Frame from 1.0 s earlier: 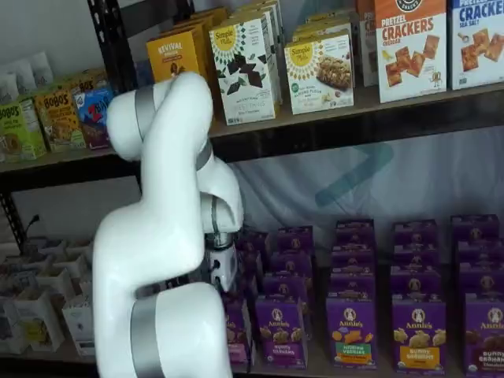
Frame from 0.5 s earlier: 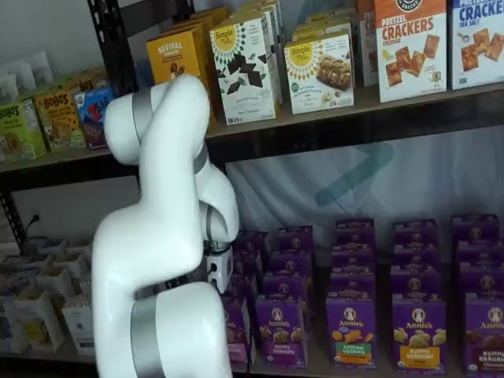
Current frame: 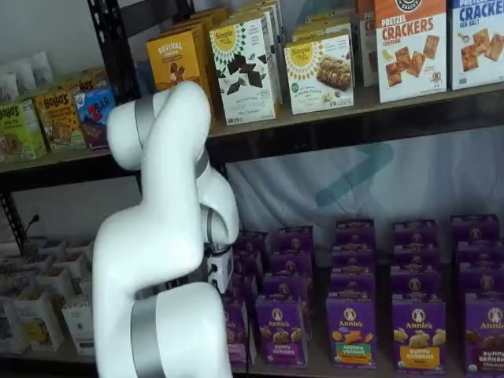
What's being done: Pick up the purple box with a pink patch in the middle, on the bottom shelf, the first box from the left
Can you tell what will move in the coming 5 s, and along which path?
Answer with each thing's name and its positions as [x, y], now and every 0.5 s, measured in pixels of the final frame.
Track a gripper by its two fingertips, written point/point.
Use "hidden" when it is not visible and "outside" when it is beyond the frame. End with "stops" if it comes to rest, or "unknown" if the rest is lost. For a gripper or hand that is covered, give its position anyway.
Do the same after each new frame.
gripper: [220, 312]/[229, 289] [226, 313]/[234, 290] [229, 316]/[237, 293] [231, 320]/[239, 298] [232, 327]/[240, 304] [233, 329]/[240, 309] [234, 327]/[240, 311] [234, 326]/[239, 311] [235, 325]/[238, 314] stops

